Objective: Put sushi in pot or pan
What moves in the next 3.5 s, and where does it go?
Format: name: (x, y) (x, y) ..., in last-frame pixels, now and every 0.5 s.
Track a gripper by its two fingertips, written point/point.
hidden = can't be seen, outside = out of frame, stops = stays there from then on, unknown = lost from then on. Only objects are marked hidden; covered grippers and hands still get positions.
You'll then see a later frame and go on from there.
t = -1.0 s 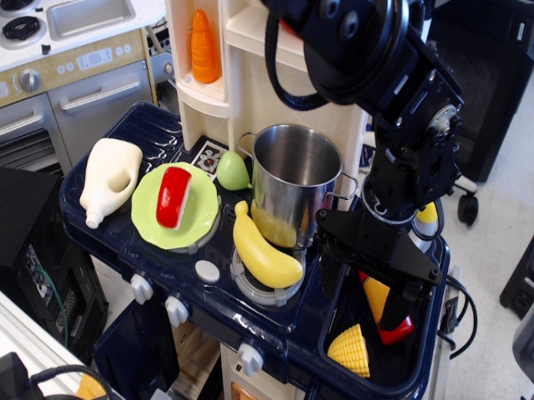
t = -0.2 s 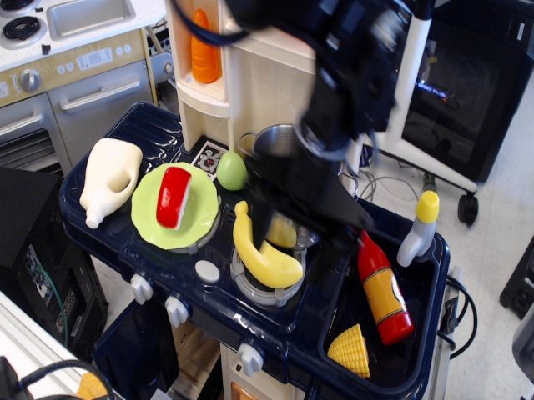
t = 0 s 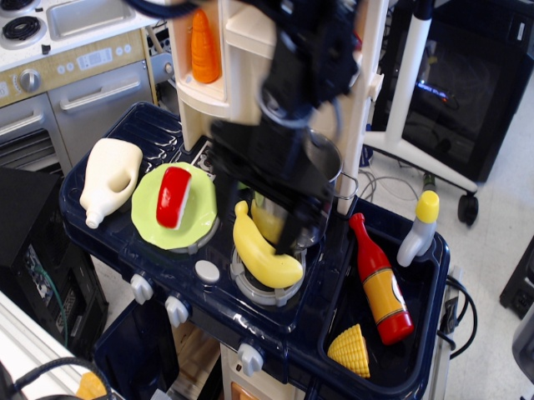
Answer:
red and white sushi: (174, 198) (174, 198) (174, 198) (163, 185) (153, 172) (193, 121) (246, 136) (271, 146)
black robot gripper: (224, 213)/(282, 251) (185, 205)/(237, 235) (146, 196)/(193, 220) (141, 190)/(180, 208) (136, 185)/(168, 197) (177, 132)/(210, 150) (230, 148)/(259, 167) (253, 157)/(281, 177)

